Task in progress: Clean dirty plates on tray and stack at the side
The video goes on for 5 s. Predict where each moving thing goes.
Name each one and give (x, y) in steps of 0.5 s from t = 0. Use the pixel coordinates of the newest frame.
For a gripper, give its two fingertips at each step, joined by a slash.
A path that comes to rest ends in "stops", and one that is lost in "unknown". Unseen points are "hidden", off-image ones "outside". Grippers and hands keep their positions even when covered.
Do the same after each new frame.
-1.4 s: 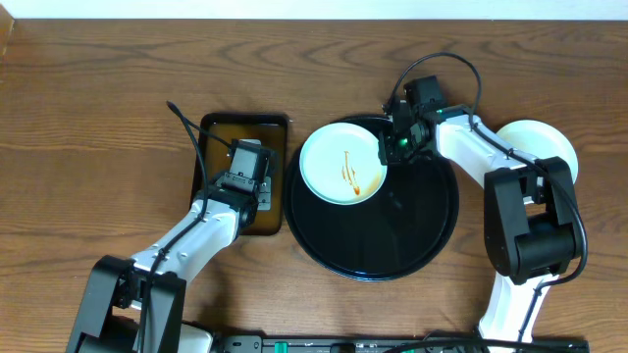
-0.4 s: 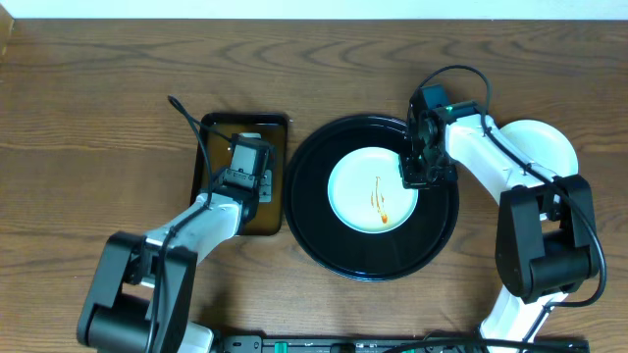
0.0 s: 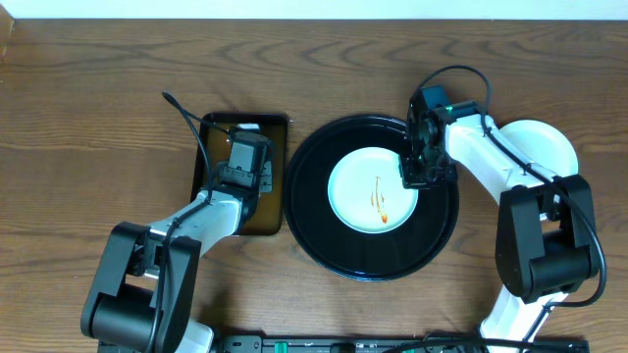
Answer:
sauce-stained white plate: (373, 190) (373, 190) (373, 190) (373, 190) (373, 190) (373, 190) (373, 190) (373, 190) (369, 189) (360, 192) (354, 195)
orange and green sponge: hidden hidden hidden hidden (251, 160) (249, 143) (242, 114) (244, 121) (268, 146) (316, 163) (356, 183)
robot's left gripper: (245, 162)/(248, 162) (241, 154)/(250, 155) (236, 171)/(263, 173) (250, 168)/(252, 168) (248, 158)/(250, 158) (248, 136)/(251, 136) (240, 105)/(243, 105) (239, 111)/(242, 111) (268, 152)/(270, 152) (317, 158)/(319, 158) (366, 184)/(368, 183)
robot's right gripper: (415, 186)/(415, 186) (415, 186)/(415, 186) (415, 186)/(415, 186) (415, 187)/(415, 187) (415, 187)/(415, 187) (415, 186)/(415, 186) (415, 186)/(415, 186) (415, 186)/(415, 186) (410, 181)/(410, 181) (402, 187)/(402, 187) (394, 191)/(394, 191)

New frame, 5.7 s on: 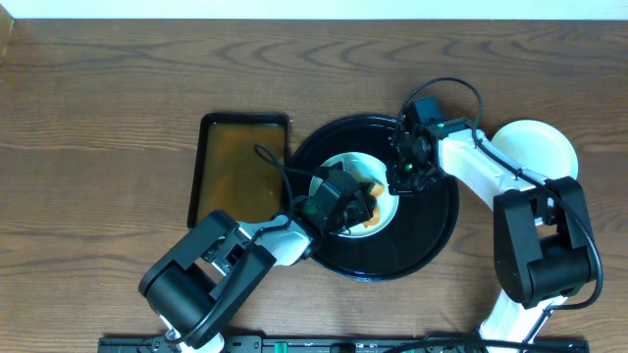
orange and green sponge: (367, 204) (341, 178) (356, 195) (362, 208) (367, 214) (362, 201) (356, 186) (358, 187) (350, 183) (339, 177) (330, 186)
robot's left gripper: (372, 200)/(373, 199) (341, 177)/(343, 177) (368, 196)/(370, 197) (362, 202)/(364, 203) (368, 209)/(370, 211) (363, 192)/(364, 193) (355, 177)/(365, 184) (360, 183)/(362, 184) (377, 203)/(379, 204) (336, 170)/(338, 171) (329, 180)/(331, 181)

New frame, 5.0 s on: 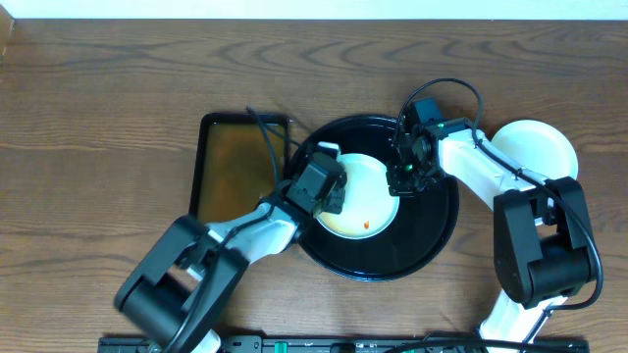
sauce-stained white plate: (355, 196) (354, 196) (354, 196) (354, 196) (352, 195) (349, 192) (349, 182) (373, 162) (395, 156) (382, 169) (365, 186)
orange and green sponge: (330, 186) (286, 160) (247, 171) stops
robot's left gripper: (329, 180)/(331, 181) (282, 157)/(285, 157) (242, 170)/(248, 169) (224, 152)/(256, 149) (219, 183)/(253, 178) (219, 183)/(253, 178) (219, 183)/(253, 178) (219, 183)/(253, 178) (219, 183)/(253, 178) (219, 183)/(253, 179) (228, 181)/(261, 177)
robot's right gripper: (394, 192)/(394, 192) (391, 189)/(393, 189) (392, 189)/(392, 189) (391, 186)/(392, 186) (390, 184)/(390, 184) (387, 185)/(387, 185) (388, 177)/(388, 177) (420, 150)/(420, 150) (434, 146)/(434, 146) (417, 166)/(417, 166) (402, 200)/(406, 200)

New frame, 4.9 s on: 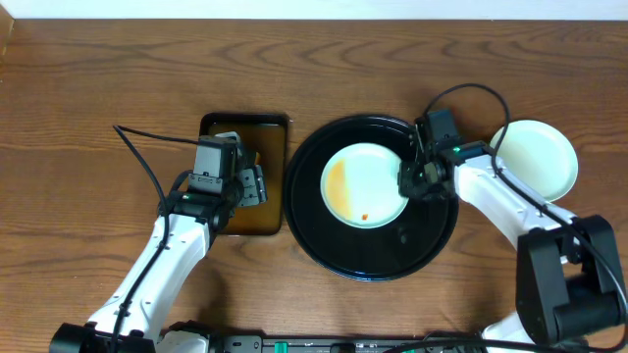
robot's left gripper: (227, 181)/(260, 177) (229, 181)/(262, 177) (230, 181)/(263, 177) (230, 181)/(263, 177) (230, 181)/(263, 177) (230, 181)/(263, 178) (230, 181)/(263, 178) (231, 183)/(263, 180) (235, 179)/(266, 175) (232, 166)/(263, 162) (245, 172)/(247, 171)
robot's right gripper: (404, 188)/(409, 189) (395, 186)/(411, 187) (395, 155)/(406, 152) (392, 164)/(392, 164) (401, 184)/(401, 184) (402, 191)/(402, 191) (400, 177)/(408, 177) (403, 173)/(403, 173) (399, 177)/(399, 177) stops

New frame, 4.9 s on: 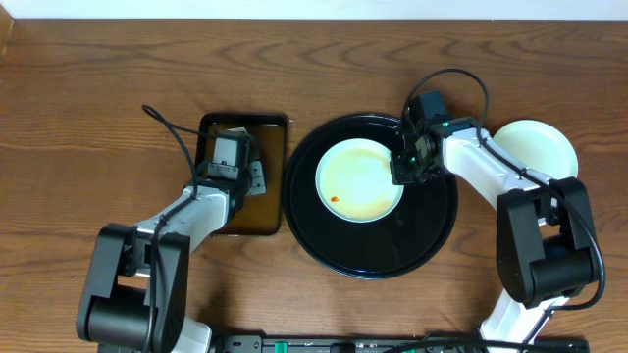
orange and green sponge: (247, 175) (244, 165) (247, 180) (247, 179) (246, 174) (243, 152) (239, 119) (238, 110) (245, 139) (268, 161) (325, 171)
robot's left gripper: (240, 173)/(253, 171) (243, 154)/(245, 154) (231, 175)/(256, 171) (232, 171)/(258, 167) (245, 171)/(247, 171) (242, 146)/(245, 146) (237, 107)/(240, 107) (230, 86)/(232, 86) (238, 129)/(240, 129) (258, 153)/(260, 152) (320, 154)/(322, 155)

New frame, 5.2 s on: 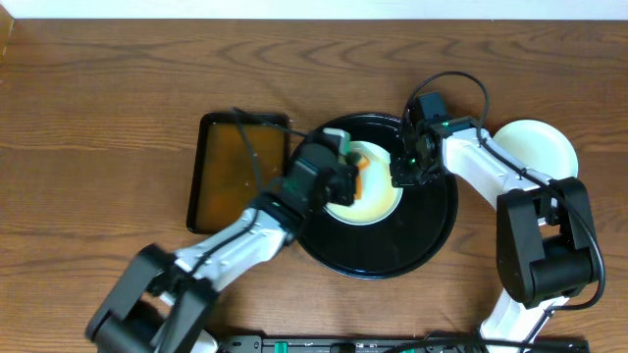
sauce-stained white plate: (358, 182) (358, 184) (358, 184) (358, 185) (357, 185) (356, 185) (356, 185) (354, 184) (351, 179) (354, 168) (380, 148)
orange and green sponge: (351, 176) (344, 189) (335, 176) (296, 171) (257, 165) (254, 167) (252, 170) stops
robot's left gripper: (354, 168)/(356, 168) (344, 183)/(346, 184) (328, 158)/(330, 159) (316, 147)/(318, 148) (256, 156)/(258, 155) (251, 169)/(253, 169) (232, 162)/(250, 160) (233, 173)/(253, 172) (235, 180)/(254, 178) stops
robot's right gripper: (399, 181)/(399, 181) (398, 183)/(398, 183) (398, 184)/(398, 184) (398, 184)/(398, 184) (396, 183)/(396, 183) (395, 183)/(395, 183) (395, 183)/(395, 183) (392, 180)/(392, 180) (385, 177)/(385, 177) (394, 157)/(394, 157) (422, 137)/(422, 137)

